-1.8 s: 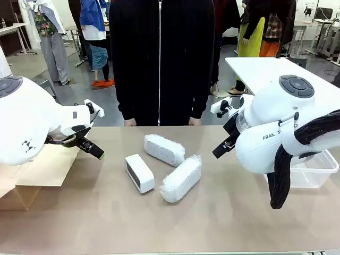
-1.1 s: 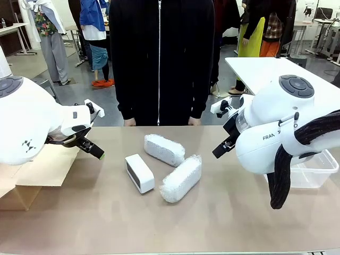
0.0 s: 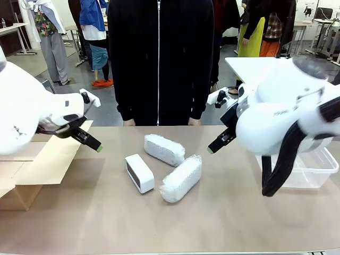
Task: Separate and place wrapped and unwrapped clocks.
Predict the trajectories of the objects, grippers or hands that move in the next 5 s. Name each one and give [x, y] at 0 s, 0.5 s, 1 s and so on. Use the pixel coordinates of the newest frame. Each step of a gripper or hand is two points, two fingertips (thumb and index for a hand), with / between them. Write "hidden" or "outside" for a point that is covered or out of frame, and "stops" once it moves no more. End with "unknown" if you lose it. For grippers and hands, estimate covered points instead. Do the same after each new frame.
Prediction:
left gripper: [100, 150]/[98, 143] [79, 135]/[77, 130] [73, 134]/[71, 128] [66, 133]/[66, 127] [60, 132]/[61, 126] [58, 132]/[59, 126] stops
right gripper: [209, 152]/[212, 146] [227, 139]/[228, 132] [234, 133]/[235, 126] [241, 127]/[241, 120] [245, 130]/[244, 122] stops
hand on the left: [133, 129]/[130, 134] [133, 129]/[130, 134] [133, 129]/[130, 134] [133, 129]/[130, 134] [133, 128]/[129, 133] [132, 103]/[128, 107] [149, 85]/[150, 87] [170, 105]/[169, 117] [177, 118]/[173, 137] [177, 115]/[173, 135] [176, 113]/[172, 133]
hand on the right: [189, 127]/[193, 132] [189, 127]/[193, 132] [189, 127]/[193, 132] [189, 127]/[192, 132] [188, 127]/[192, 132] [188, 127]/[192, 132] [190, 126]/[194, 131] [194, 124]/[198, 127] stops

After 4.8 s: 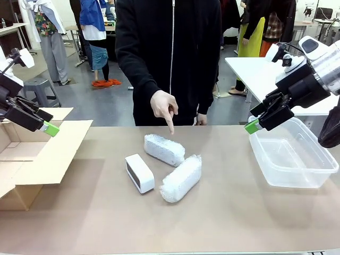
bubble-wrapped clock: [181, 178] [181, 178] [181, 178] [181, 178] [181, 178] [181, 178] [181, 179] [182, 179] [182, 179] [183, 178] [184, 165]
left gripper: [57, 133]/[58, 126] [57, 133]/[58, 126] [57, 133]/[58, 126] [102, 140]/[98, 132] [139, 151]/[132, 142] [166, 170]/[156, 158] [187, 185]/[175, 172] [189, 187]/[177, 174] [191, 188]/[179, 176] [191, 186]/[180, 175] [190, 172]/[179, 162]
hand on the left: [176, 114]/[173, 134] [175, 112]/[172, 131] [173, 110]/[172, 129] [172, 109]/[171, 128] [171, 109]/[170, 127] [172, 109]/[170, 127] [172, 109]/[171, 127] outside outside outside outside

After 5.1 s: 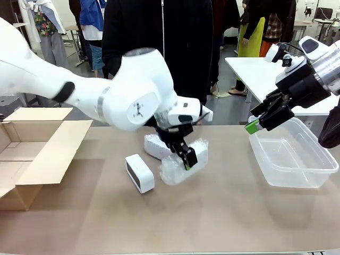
bubble-wrapped clock: [184, 162] [175, 140] [165, 117] [164, 111] [164, 111] [135, 102] [63, 81] [12, 113] [5, 138] [12, 147] [13, 162]
left gripper: [190, 169]/[179, 159] [181, 146]/[170, 137] [173, 124]/[162, 114] [172, 118]/[161, 108] [172, 118]/[161, 108] [144, 108]/[133, 99] [73, 84]/[62, 77] [21, 116]/[11, 109] [13, 141]/[4, 133] [23, 149]/[11, 142] [29, 145]/[10, 141]

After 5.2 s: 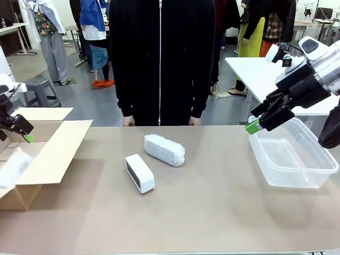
left gripper: [31, 141]/[7, 140] [29, 130]/[5, 130] [15, 100]/[1, 102] [10, 88]/[0, 90] [10, 88]/[0, 91] [10, 88]/[0, 91] [11, 88]/[0, 91] [54, 101]/[40, 106] [79, 113]/[69, 114] [84, 119]/[80, 114] [86, 123]/[83, 116]

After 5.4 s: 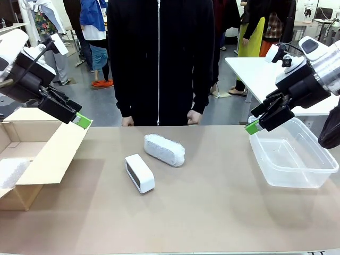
left gripper: [89, 125]/[86, 117] [89, 125]/[86, 117] [89, 125]/[86, 117] [89, 125]/[86, 117] [89, 125]/[86, 117] [89, 126]/[86, 118] [105, 127]/[106, 119] [138, 134]/[149, 122] [156, 149]/[172, 132] [155, 154]/[169, 141] [158, 154]/[171, 142]
hand on the right: [188, 121]/[189, 125] [182, 114]/[182, 122] [176, 106]/[175, 120] [173, 103]/[172, 120] [172, 103]/[171, 119] [169, 102]/[169, 118] [167, 102]/[168, 119] [166, 102]/[169, 119] stops

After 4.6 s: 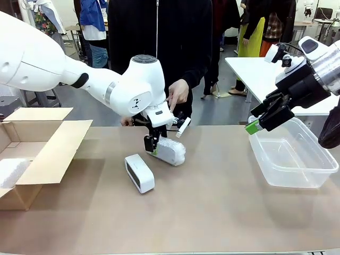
bubble-wrapped clock: [166, 150] [165, 150] [165, 150] [165, 150] [164, 150] [162, 140] [155, 115] [149, 90] [149, 89] [148, 87] [148, 86]
left gripper: [155, 155]/[168, 142] [159, 154]/[172, 142] [159, 157]/[170, 145] [159, 159]/[168, 148] [161, 157]/[168, 147] [160, 146]/[166, 136] [155, 122]/[160, 112] [149, 97]/[154, 88] [149, 96]/[153, 86] [148, 94]/[153, 85] [147, 93]/[152, 83]
hand on the right: [167, 100]/[170, 117] [168, 100]/[171, 117] [168, 101]/[171, 118] [168, 101]/[171, 118] [169, 101]/[171, 118] [173, 105]/[175, 119] [183, 114]/[186, 122] [193, 122]/[197, 125] stops

